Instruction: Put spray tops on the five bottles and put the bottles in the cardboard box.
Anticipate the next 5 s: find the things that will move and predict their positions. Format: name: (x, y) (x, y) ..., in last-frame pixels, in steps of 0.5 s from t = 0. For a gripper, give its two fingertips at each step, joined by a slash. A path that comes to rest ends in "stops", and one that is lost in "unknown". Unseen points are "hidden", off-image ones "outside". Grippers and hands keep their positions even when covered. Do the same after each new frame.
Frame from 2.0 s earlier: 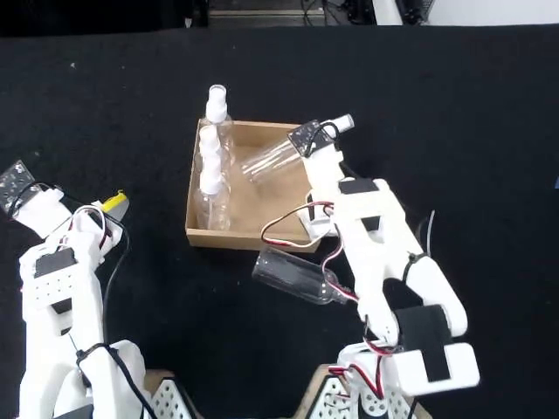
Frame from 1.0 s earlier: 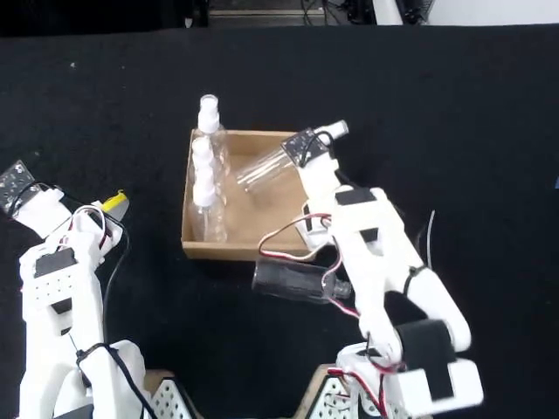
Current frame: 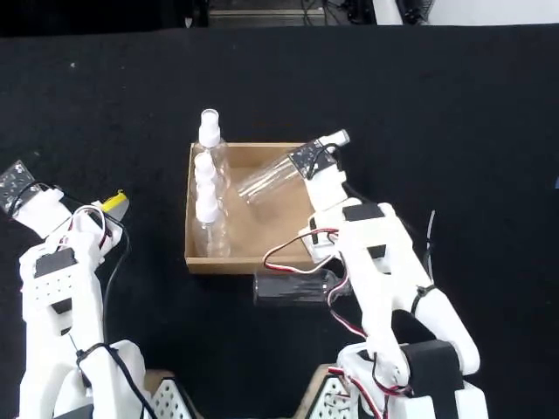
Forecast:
right gripper: (316, 235)/(327, 231) (312, 220)/(343, 219) (286, 196)/(328, 197) (261, 173)/(301, 185) (257, 162)/(291, 186) (261, 162)/(291, 187) (268, 163)/(293, 188) (268, 154)/(292, 185) stops

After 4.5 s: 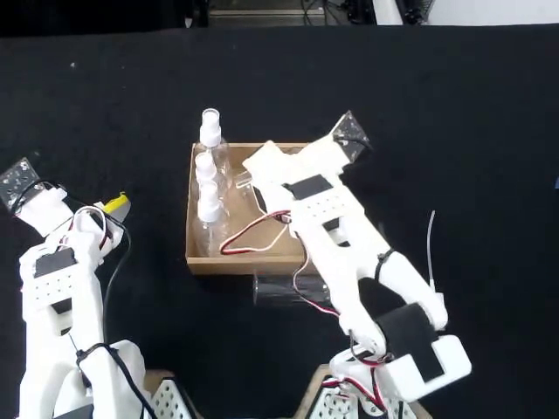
clear spray bottle: (289, 164) (288, 163) (286, 161) (285, 160) (289, 155) (288, 147) (280, 135) (281, 131) (288, 131) (292, 134) (292, 139)
right gripper: (270, 155)/(291, 185) (271, 154)/(290, 183) (272, 153)/(289, 181) (273, 152)/(287, 179) (272, 147)/(287, 175) (270, 150)/(289, 169) (266, 164)/(294, 162) (267, 166)/(299, 159) (272, 161)/(304, 157) (275, 160)/(307, 156) (274, 165)/(307, 159)

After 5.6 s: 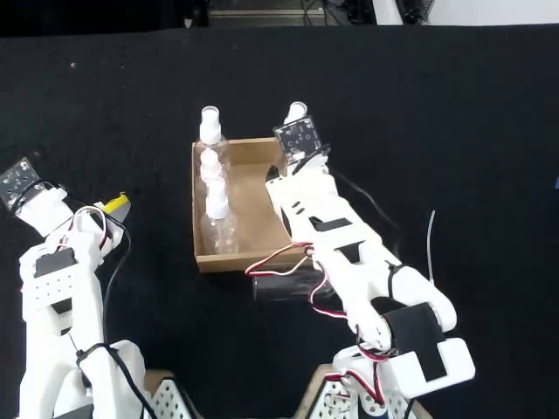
right gripper: (272, 167)/(308, 160) (269, 168)/(313, 158) (267, 170)/(317, 157) (266, 169)/(318, 157) (267, 168)/(319, 156) (267, 166)/(320, 156) (270, 171)/(322, 159) (279, 180)/(329, 168) (302, 203)/(347, 189) (332, 234)/(361, 204) (361, 260)/(374, 219)

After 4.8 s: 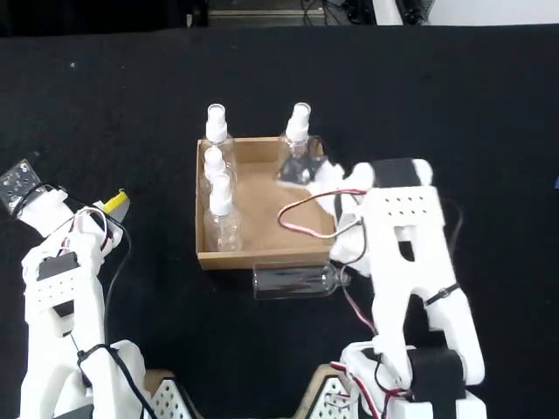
clear bottle without top: (300, 280) (300, 280) (300, 280) (294, 283) (295, 287) (295, 291) (305, 297) (359, 270) (402, 232) (385, 232) (385, 230)
right gripper: (348, 251)/(367, 211) (376, 269)/(382, 228) (322, 299)/(320, 255) (295, 305)/(296, 262) (297, 308)/(298, 268) (298, 308)/(300, 274) (314, 313)/(317, 280) (370, 290)/(381, 260) (391, 249)/(424, 237) (376, 233)/(415, 237) (416, 250)/(455, 256)

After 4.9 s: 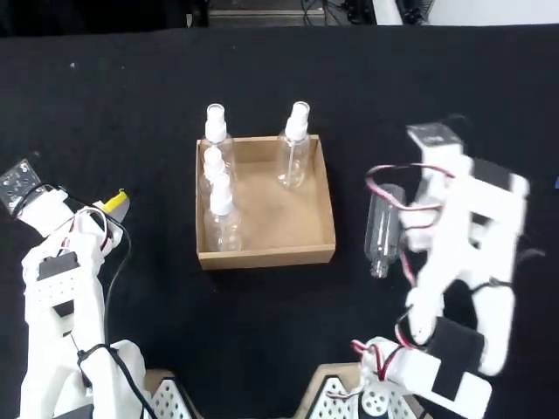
white spray top with tube: (433, 278) (433, 278) (433, 278) (456, 256) hidden (158, 232) hidden hidden (118, 252) stops
left gripper: (122, 193)/(114, 199) (122, 193)/(114, 199) (122, 193)/(114, 199) (122, 193)/(114, 199) (126, 199)/(117, 203) (60, 211)/(51, 213) (36, 223)/(28, 224) (55, 227)/(46, 228) (86, 231)/(77, 230) (125, 247)/(119, 242) (119, 240)/(114, 233)
right gripper: (415, 243)/(455, 249) (421, 297)/(454, 306) (424, 304)/(445, 306) (451, 286)/(472, 285) (363, 291)/(382, 281) (223, 274)/(241, 262) (141, 277)/(160, 264) (152, 301)/(167, 279) (220, 316)/(226, 283) (349, 288)/(353, 258) (399, 289)/(411, 262)

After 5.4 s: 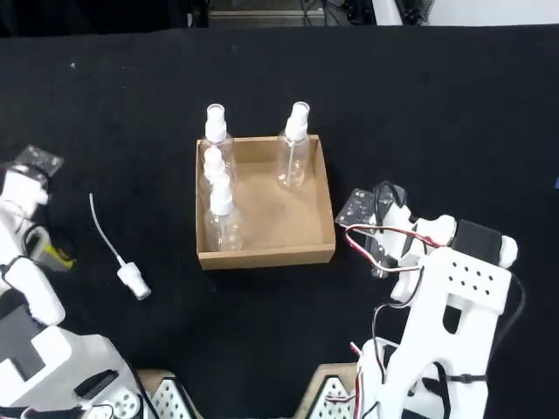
white spray top with tube: (118, 252) (116, 257) (107, 278) (104, 289) (104, 290) hidden hidden hidden hidden hidden hidden
left gripper: (73, 264)/(67, 258) (122, 235)/(117, 228) (92, 274)/(87, 267) (80, 289)/(73, 268) (114, 299)/(107, 259) (129, 294)/(124, 256) (116, 274)/(112, 249) (102, 254)/(100, 241) (58, 262)/(54, 252) (53, 274)/(51, 264) (57, 275)/(54, 264)

